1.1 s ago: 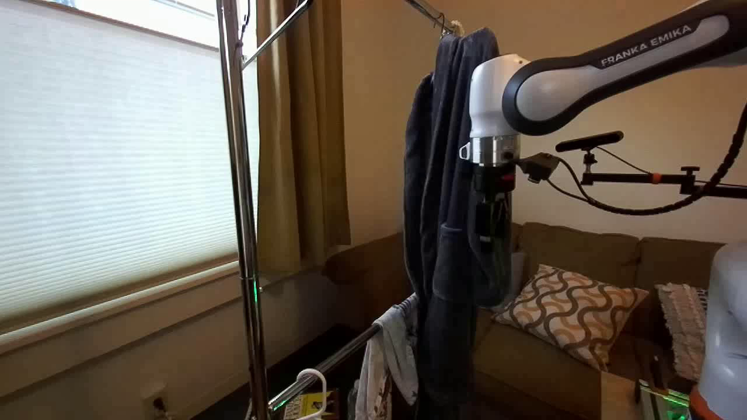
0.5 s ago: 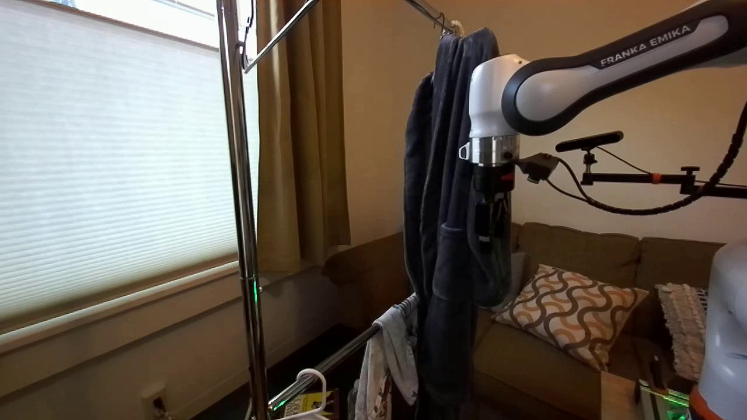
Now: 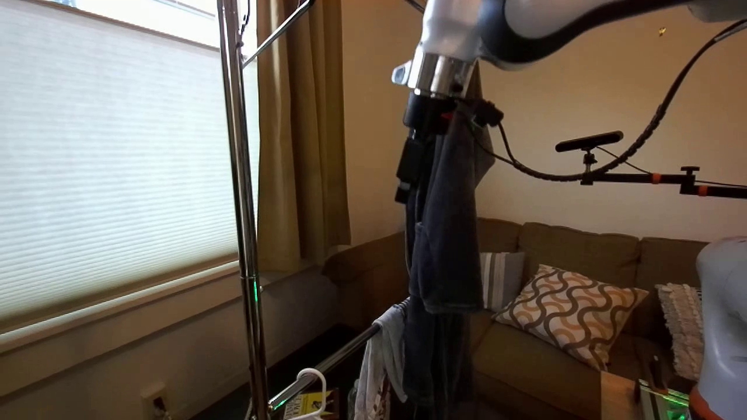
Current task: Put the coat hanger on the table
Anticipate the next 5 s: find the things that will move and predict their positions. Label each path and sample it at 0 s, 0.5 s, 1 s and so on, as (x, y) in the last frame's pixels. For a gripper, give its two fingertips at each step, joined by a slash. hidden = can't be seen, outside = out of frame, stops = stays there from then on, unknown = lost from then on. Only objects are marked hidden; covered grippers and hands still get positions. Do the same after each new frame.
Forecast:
black plastic coat hanger: (271, 14) (271, 14) (271, 14) (271, 14) (268, 14) (262, 12) (261, 11) (284, 10) (281, 10) (279, 8) (283, 3)
gripper: (413, 190)/(404, 204) (379, 61)/(367, 58) outside outside outside outside outside (315, 39)/(280, 25) (322, 24)/(314, 21) (323, 6)/(321, 6) outside

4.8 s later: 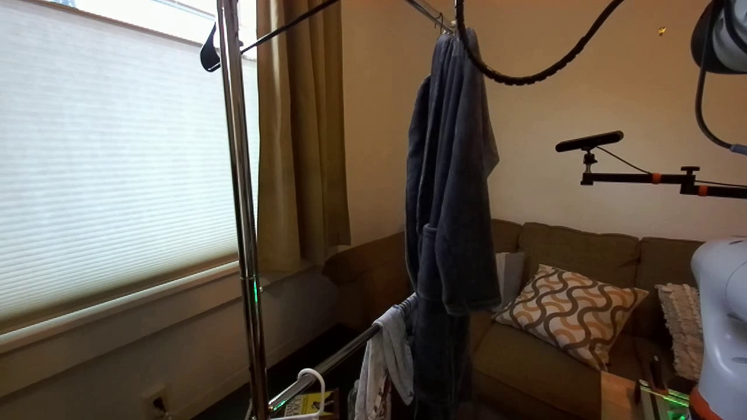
black plastic coat hanger: (274, 5) (296, 1) (362, 21) (390, 163) (420, 307) (462, 333) (469, 340) (454, 338) (386, 334) (383, 346) (375, 369)
gripper: outside outside (413, 2)/(412, 1) (417, 154)/(416, 154) (454, 287)/(454, 288) (502, 310)/(502, 310) (510, 329)/(509, 330) (486, 304)/(486, 305) (413, 307)/(413, 308) (411, 323)/(411, 324) (397, 353)/(397, 354)

